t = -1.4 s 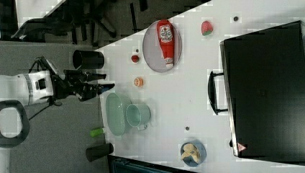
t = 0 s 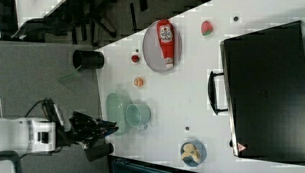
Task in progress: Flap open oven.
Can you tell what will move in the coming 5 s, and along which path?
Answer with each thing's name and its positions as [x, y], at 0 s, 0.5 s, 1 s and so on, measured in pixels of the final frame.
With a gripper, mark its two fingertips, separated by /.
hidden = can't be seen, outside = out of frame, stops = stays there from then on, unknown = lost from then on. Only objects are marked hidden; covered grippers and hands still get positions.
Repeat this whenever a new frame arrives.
blue oven door with black handle: [225, 92] [225, 92] [225, 92] [225, 92] [225, 92] [225, 92] [224, 92] [221, 92] [219, 92] [215, 91] [216, 90]
robot gripper: [118, 129]/[116, 124] [134, 114]/[130, 111] [165, 109]/[162, 109] [188, 104]/[185, 107] [203, 101]/[200, 103] [217, 98]/[214, 100] [220, 95]/[218, 97] [215, 94]/[213, 95] [211, 93]/[208, 94] [206, 94]/[204, 94] [207, 96]/[205, 96]

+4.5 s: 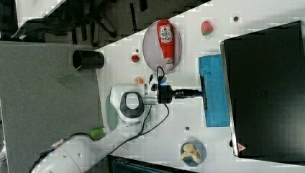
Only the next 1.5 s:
robot gripper: [206, 94]/[204, 94] [207, 96]/[205, 96] [201, 92]/[198, 93] [195, 89]/[193, 90]

